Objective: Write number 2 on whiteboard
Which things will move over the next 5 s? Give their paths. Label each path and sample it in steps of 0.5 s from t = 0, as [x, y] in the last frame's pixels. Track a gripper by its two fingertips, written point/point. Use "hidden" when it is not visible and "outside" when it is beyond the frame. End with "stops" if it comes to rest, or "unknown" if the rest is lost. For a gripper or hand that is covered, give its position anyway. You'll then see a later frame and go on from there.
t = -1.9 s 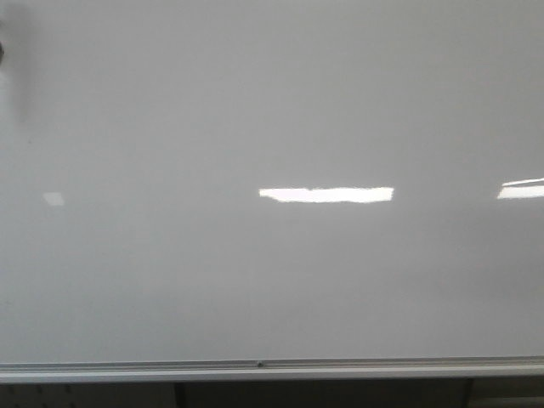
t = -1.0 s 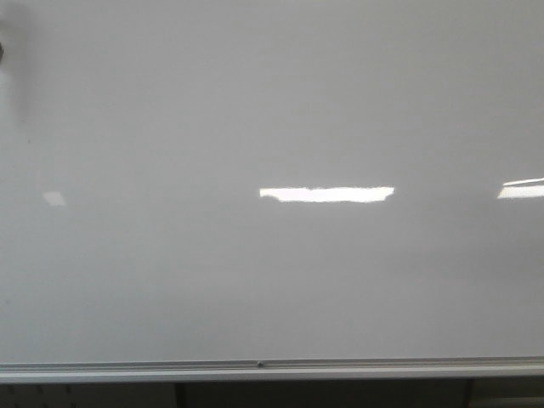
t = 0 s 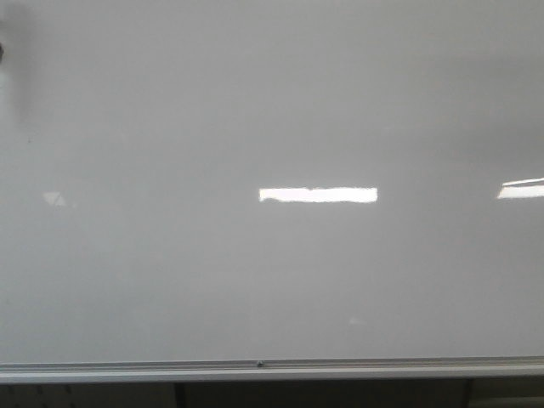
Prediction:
whiteboard marker with taped magnet: [1, 53] [1, 53] [1, 53] [1, 53] [1, 51] [5, 54] [5, 24] [42, 10] [160, 42] [252, 72] [253, 70]
left gripper: outside outside outside outside outside outside outside outside [97, 120]/[116, 97] [164, 167]/[183, 143] [170, 164]/[189, 140]
right gripper: outside outside outside outside outside outside outside outside outside [388, 70]/[343, 32] [314, 68]/[290, 33]

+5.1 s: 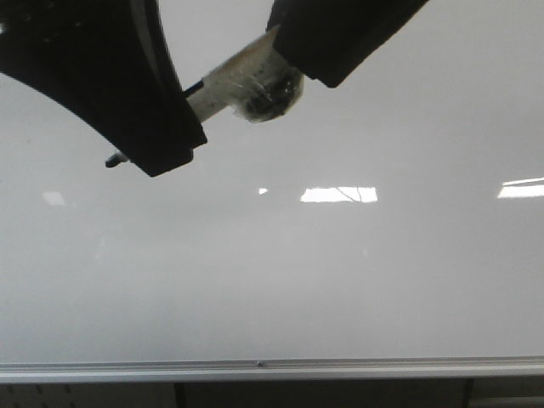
whiteboard marker with taped magnet: [253, 70] [320, 66] [481, 35] [500, 33] [482, 44] [480, 77] [477, 110] [505, 118] [502, 65] [447, 93] [449, 84]
left gripper: [170, 164]/[189, 140] [133, 83]/[155, 58] outside outside outside outside outside outside outside [138, 66]/[162, 34] [312, 122]/[340, 88]
right gripper: [308, 66]/[287, 32] [374, 53]/[352, 22] outside outside [499, 52]/[506, 61] [495, 92]/[495, 84] [491, 131]/[483, 106] [522, 151]/[508, 116] [537, 92]/[534, 78] [534, 118]/[522, 75] [529, 111]/[515, 62]

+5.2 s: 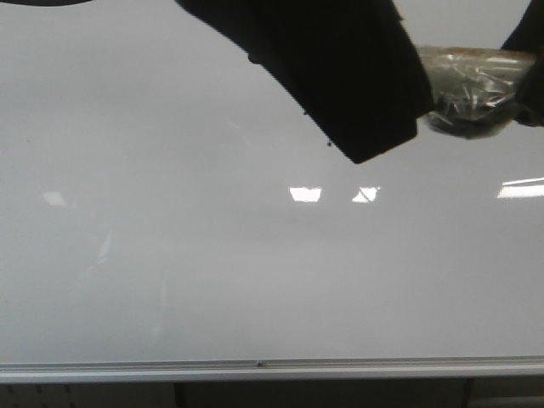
whiteboard marker with taped magnet: [450, 80] [381, 72] [311, 65] hidden hidden hidden hidden [6, 55] stops
left gripper: [384, 145]/[415, 110] [325, 118]/[332, 96] [266, 91]/[250, 81] outside outside outside outside [23, 88]/[10, 91] outside outside outside

